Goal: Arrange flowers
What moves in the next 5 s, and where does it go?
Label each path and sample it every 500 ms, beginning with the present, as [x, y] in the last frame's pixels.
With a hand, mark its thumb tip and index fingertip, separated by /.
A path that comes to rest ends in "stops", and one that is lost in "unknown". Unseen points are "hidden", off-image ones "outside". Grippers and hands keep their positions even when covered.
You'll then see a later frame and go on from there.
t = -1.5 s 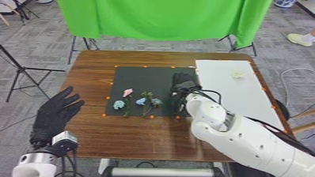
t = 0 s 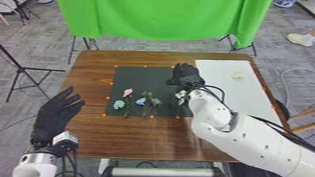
large white flower head: [238, 75] hidden hidden hidden hidden hidden hidden hidden [192, 104] [188, 105] [187, 106]
right robot hand: [168, 82]/[177, 66] [202, 75]/[210, 72] [222, 75]/[229, 75] [232, 79]/[238, 76] [235, 85]/[237, 78] [235, 86]/[236, 77] [228, 80]/[231, 73] [216, 76]/[220, 71] [192, 96]/[195, 92] [183, 101]/[187, 97] [181, 103]/[186, 98]

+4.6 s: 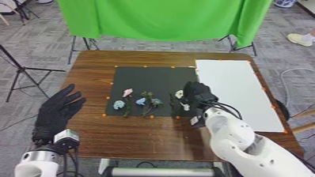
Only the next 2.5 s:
right robot hand: [182, 101]/[187, 97] [181, 103]/[186, 99] [182, 105]/[187, 99] [187, 103]/[191, 98] [208, 88]/[208, 89] [232, 70]/[229, 78]

